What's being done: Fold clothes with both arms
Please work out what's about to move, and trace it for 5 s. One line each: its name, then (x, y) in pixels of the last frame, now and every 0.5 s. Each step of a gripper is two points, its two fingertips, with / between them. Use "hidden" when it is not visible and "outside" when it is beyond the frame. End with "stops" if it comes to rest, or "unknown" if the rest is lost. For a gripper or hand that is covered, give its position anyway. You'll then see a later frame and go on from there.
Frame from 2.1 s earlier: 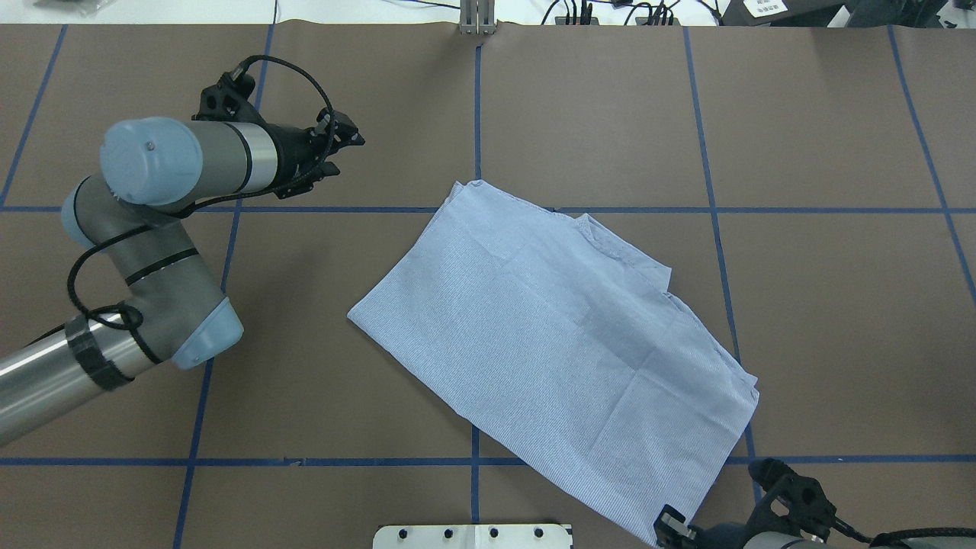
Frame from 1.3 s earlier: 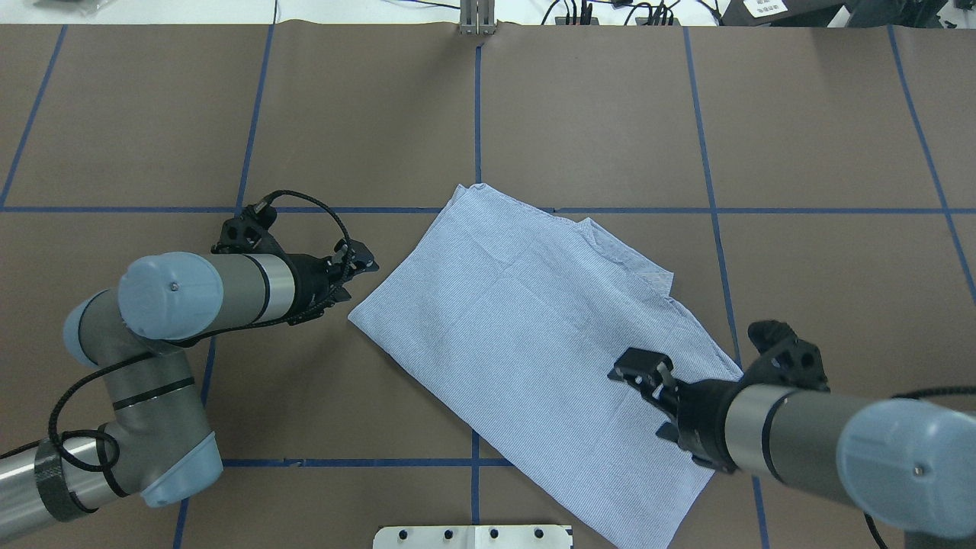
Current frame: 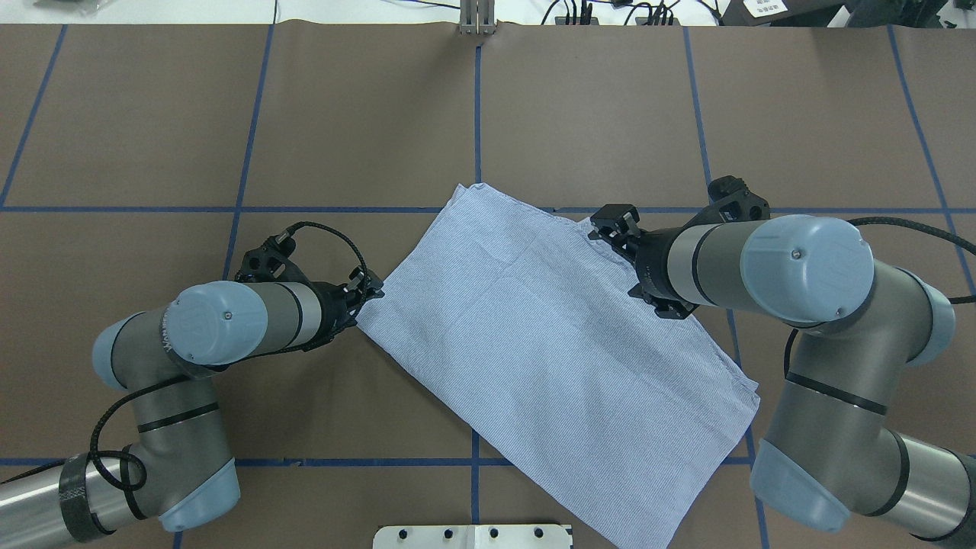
light blue striped shirt: (561, 358) (561, 358) (561, 358) (560, 357) (548, 346) (485, 281) (458, 253) stops
robot's left gripper: (355, 318)/(380, 292) (354, 326)/(378, 300) (363, 339)/(385, 314) (380, 325)/(380, 325) (368, 284)/(368, 283) (364, 146)/(365, 146) (359, 92)/(374, 78) (321, 109)/(348, 86) (316, 113)/(343, 89) (311, 117)/(338, 93) (310, 119)/(337, 95)
robot's right gripper: (595, 236)/(631, 288) (596, 237)/(633, 288) (598, 238)/(634, 289) (600, 240)/(636, 290) (600, 241)/(636, 290) (600, 242)/(636, 291) (570, 259)/(607, 307) (529, 327)/(558, 378) (519, 373)/(542, 426) (520, 368)/(537, 417) (520, 367)/(535, 413)

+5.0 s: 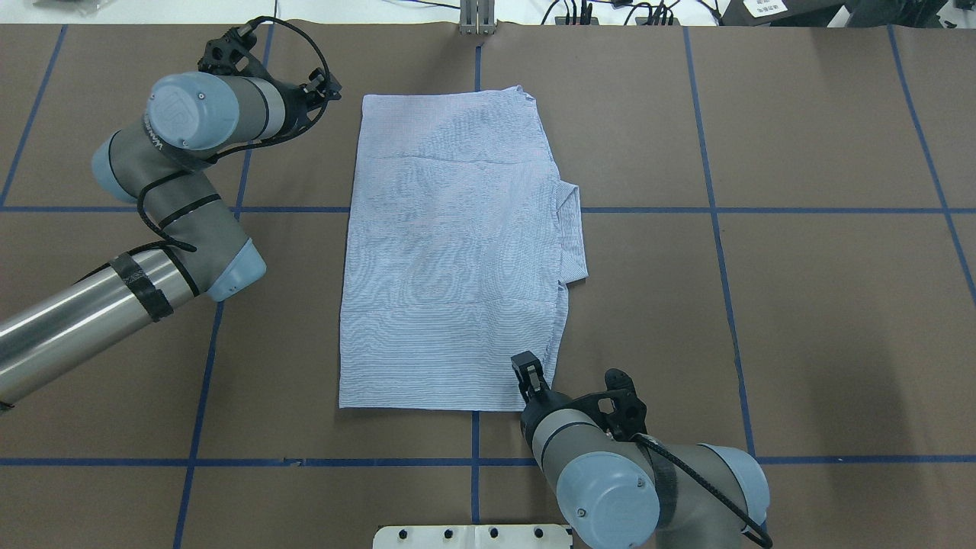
robot's left gripper: (310, 119)/(337, 95) (311, 118)/(338, 94) (311, 117)/(338, 93) (313, 144)/(338, 116) (315, 182)/(339, 151) (316, 186)/(340, 155) (320, 191)/(343, 159) (321, 193)/(344, 161) (323, 194)/(345, 162) (325, 201)/(347, 169) (340, 293)/(361, 262)
robot's right gripper: (520, 366)/(535, 413) (517, 366)/(532, 412) (517, 367)/(532, 412) (517, 366)/(531, 408) (521, 367)/(532, 401) (526, 369)/(542, 413) (523, 368)/(541, 415) (519, 366)/(537, 412) (518, 364)/(532, 402) (517, 376)/(518, 378) (530, 384)/(531, 386)

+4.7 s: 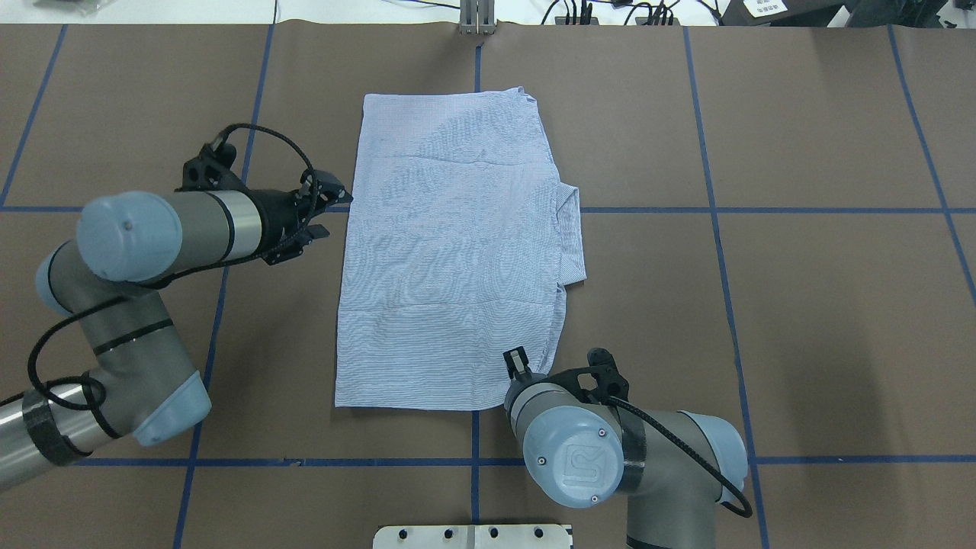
light blue striped shirt: (454, 252) (464, 262) (467, 268) (467, 268) (467, 269) (470, 280) (476, 322) (480, 369) (472, 366) (466, 334) (466, 322)
robot's left gripper: (329, 233)/(351, 202) (335, 347)/(356, 315) (347, 418)/(369, 387) (357, 432)/(380, 402) (359, 420)/(373, 402) (374, 411)/(374, 411) (394, 457)/(394, 456) (388, 516)/(389, 516) (370, 509)/(371, 509) (366, 410)/(366, 409) (370, 308)/(370, 307)
robot's right gripper: (520, 382)/(520, 384) (539, 388)/(539, 390) (541, 394)/(541, 396) (539, 395)/(540, 397) (540, 395)/(541, 397) (545, 398)/(546, 400) (563, 452)/(564, 454) (592, 493)/(593, 495) (596, 433)/(598, 436) (555, 327)/(556, 329) (533, 258)/(534, 260)

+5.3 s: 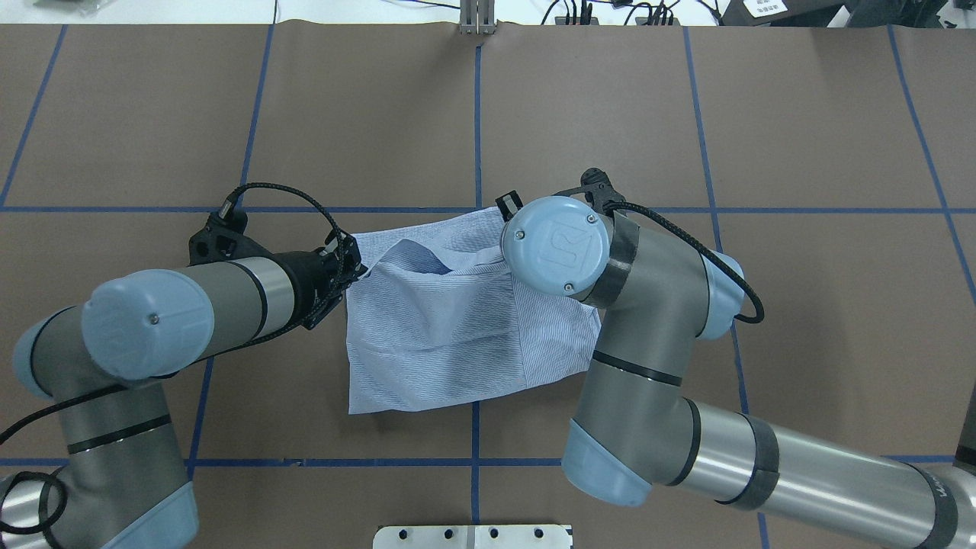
light blue striped shirt: (465, 314) (460, 291) (454, 268) stops
robot's left gripper: (363, 267)/(363, 266) (359, 222)/(360, 221) (341, 211)/(344, 206) (312, 201)/(332, 170) (283, 177)/(314, 155) (166, 162)/(217, 162) (6, 139)/(53, 164) outside outside stops
robot's right gripper: (522, 239)/(523, 241) (498, 209)/(499, 211) (491, 160)/(497, 173) (484, 100)/(506, 148) (555, 105)/(591, 145) (727, 106)/(777, 128) (913, 131)/(968, 130) outside outside outside outside

